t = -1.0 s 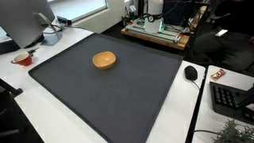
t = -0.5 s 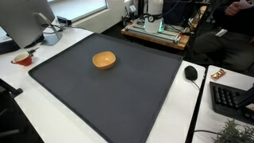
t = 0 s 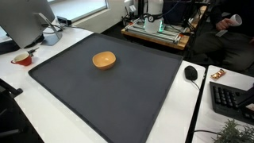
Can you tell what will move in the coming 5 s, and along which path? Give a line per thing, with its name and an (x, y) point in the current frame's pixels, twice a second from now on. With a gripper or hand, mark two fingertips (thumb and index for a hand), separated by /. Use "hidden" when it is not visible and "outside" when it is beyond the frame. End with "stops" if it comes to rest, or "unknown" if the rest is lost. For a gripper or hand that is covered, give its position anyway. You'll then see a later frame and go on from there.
white VR controller: (233, 21) (234, 9) (244, 6) (234, 22) (229, 26) (232, 16) (229, 25) (229, 28) (229, 24) (230, 18) (230, 15)
hand on the left: (231, 20)/(228, 26) (231, 9)/(232, 17) (241, 6)/(238, 12) (232, 20)/(229, 25) (227, 24)/(224, 31) (229, 15)/(225, 20) (226, 24)/(223, 30) (226, 26)/(223, 33) (227, 23)/(224, 29) (227, 18)/(224, 24) (227, 14)/(224, 21)
gripper: outside (128, 12)/(144, 18) (127, 15)/(143, 21) (122, 29)/(136, 36) (114, 35)/(127, 44) (115, 44)/(126, 51) (112, 46)/(123, 54) (112, 56)/(119, 61) (114, 62)/(116, 63) (114, 62)/(115, 63) (114, 60)/(115, 61)

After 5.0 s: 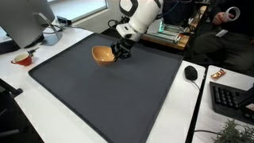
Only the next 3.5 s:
white VR controller: (230, 15) (227, 14) (228, 11) (229, 10) (226, 12) (220, 17) (217, 19) hidden
hand on the left: (227, 14)/(224, 21) (225, 13)/(223, 21) (226, 11)/(224, 19) (228, 10)/(226, 18) (224, 12)/(222, 20) (219, 16)/(216, 24) (216, 18)/(214, 26) outside
gripper: (114, 60)/(115, 61) (115, 59)/(115, 59) (115, 59)/(116, 59) (115, 59)/(116, 60) (115, 59)/(116, 60) (116, 60)/(117, 61) (115, 62)/(117, 63) (114, 59)/(123, 62)

